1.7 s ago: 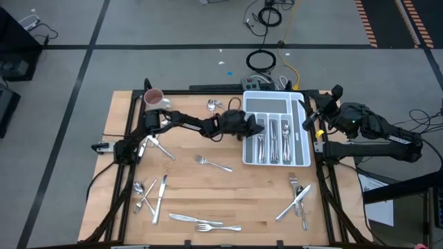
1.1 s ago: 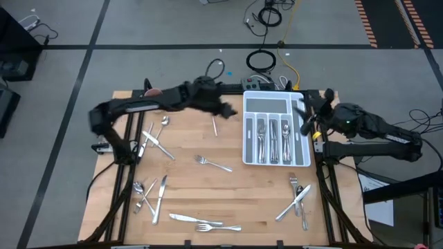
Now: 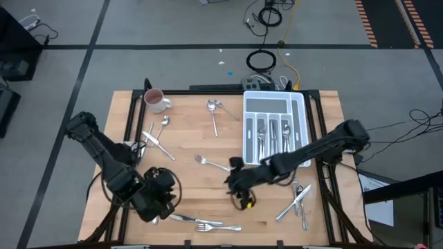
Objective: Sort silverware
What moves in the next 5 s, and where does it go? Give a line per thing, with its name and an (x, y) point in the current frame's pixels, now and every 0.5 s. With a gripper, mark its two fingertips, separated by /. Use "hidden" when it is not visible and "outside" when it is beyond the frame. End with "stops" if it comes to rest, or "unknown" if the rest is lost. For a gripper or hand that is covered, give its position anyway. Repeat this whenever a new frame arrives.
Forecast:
large silver fork: (218, 228) (218, 228) (218, 228) (218, 228) (217, 228) (217, 223) (222, 218) (228, 209) (237, 187) (246, 162) (245, 157)
robot's left gripper: (174, 191)/(177, 197) (178, 184)/(181, 190) (177, 182)/(180, 188) (177, 181)/(180, 187) (177, 182)/(180, 187) (177, 181)/(180, 187) (178, 180)/(181, 185) (180, 177)/(184, 182) (192, 164)/(195, 170) (215, 141)/(217, 149) (224, 142)/(225, 150)
robot's right gripper: (226, 193)/(224, 183) (214, 213)/(213, 203) (212, 232)/(210, 223) (209, 234)/(207, 225) (212, 233)/(210, 225) (215, 217)/(214, 217) (220, 214)/(220, 214) (219, 211)/(219, 211) (235, 192)/(235, 192) (249, 166)/(249, 166) (246, 157)/(246, 157)

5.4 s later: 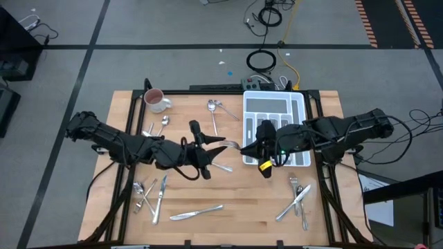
large silver fork: (241, 150) (239, 149) (239, 147) (239, 140) (237, 144) (248, 135) (264, 123) (273, 128) (268, 136) (264, 140) (262, 141)
robot's left gripper: (226, 139)/(228, 147) (228, 141)/(229, 144) (229, 142)/(229, 142) (228, 137)/(228, 137) (231, 145)/(231, 145) (233, 146)/(233, 146) (229, 132)/(233, 143) (228, 132)/(233, 143) (228, 128)/(233, 139) (227, 124)/(233, 134) (226, 125)/(231, 136)
robot's right gripper: (243, 151)/(243, 151) (241, 150)/(241, 150) (241, 149)/(241, 149) (241, 151)/(242, 141) (235, 146)/(237, 136) (234, 143)/(234, 143) (269, 107)/(269, 107) (274, 115)/(274, 115) (269, 125)/(269, 125) (264, 126)/(264, 126) (263, 128)/(263, 128)

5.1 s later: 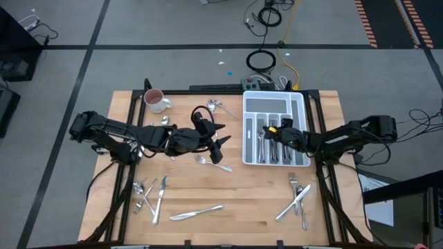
robot's left gripper: (226, 125)/(231, 136) (226, 125)/(231, 136) (226, 125)/(232, 135) (226, 125)/(232, 135) (226, 125)/(231, 135) (220, 124)/(227, 132) (208, 105)/(217, 105) (206, 96)/(213, 95) (206, 97)/(213, 99) (209, 105)/(215, 108) (217, 107)/(217, 107)
robot's right gripper: (262, 128)/(262, 128) (259, 132)/(259, 132) (258, 132)/(258, 132) (256, 132)/(258, 131) (254, 129)/(257, 128) (259, 124)/(262, 122) (277, 102)/(280, 98) (288, 98)/(291, 94) (291, 94)/(294, 90) (290, 90)/(294, 86) (290, 90)/(294, 85)

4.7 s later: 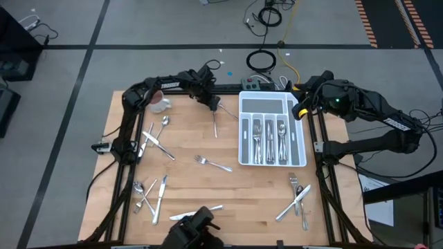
silver spoon: (214, 119) (212, 122) (224, 112) (235, 102) (259, 110) (278, 118) (279, 121) (281, 127) (283, 135) (283, 140) (283, 141)
robot's left gripper: (212, 105)/(215, 106) (216, 106)/(216, 106) (218, 92)/(218, 92) (235, 82)/(235, 82) (262, 91)/(262, 91) (279, 102)/(279, 102) (278, 105)/(278, 106) (280, 113)/(280, 113) (284, 121)/(284, 121) (283, 125)/(283, 126) (280, 125)/(283, 129)
robot's right gripper: (290, 90)/(294, 86) (291, 89)/(295, 85) (293, 88)/(297, 84) (310, 82)/(314, 79) (317, 80)/(321, 77) (317, 84)/(320, 81) stops

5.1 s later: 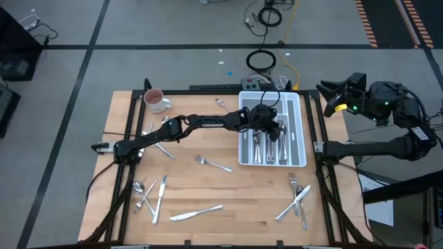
robot's left gripper: (280, 125)/(283, 129) (282, 112)/(286, 118) (261, 84)/(264, 94) (224, 61)/(230, 72) (192, 66)/(198, 76) (180, 77)/(185, 87) (178, 75)/(184, 85) (178, 73)/(184, 84) (177, 74)/(183, 85) stops
robot's right gripper: (316, 85)/(319, 82) (306, 102)/(309, 96) (297, 147)/(296, 138) (286, 180)/(282, 171) (289, 201)/(283, 193) (289, 209)/(284, 201) (292, 213)/(287, 204) (293, 216)/(288, 207) (291, 210)/(290, 208) (287, 208)/(287, 208) (278, 194)/(278, 194)

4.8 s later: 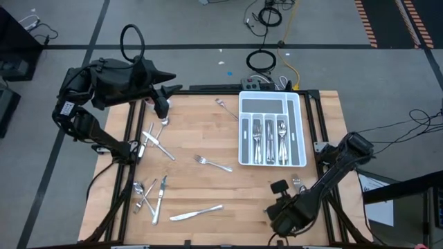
silver table knife: hidden (283, 159) (282, 143) (280, 133) (274, 139) (272, 141) stops
robot's left gripper: (177, 76)/(183, 86) (174, 80)/(180, 90) (174, 81)/(180, 91) (170, 78)/(177, 88) (168, 75)/(176, 84) (168, 74)/(175, 84) (165, 80)/(172, 90) (180, 123)/(187, 129) (165, 181)/(174, 183) (157, 199)/(166, 199) (156, 205)/(164, 207)
robot's right gripper: (281, 205)/(281, 205) (277, 166)/(277, 166) (278, 134)/(278, 134) (280, 137)/(280, 137) (274, 147)/(274, 147) (272, 150)/(271, 149) (267, 149)/(263, 146) (256, 123)/(255, 116) (276, 103)/(277, 95) stops

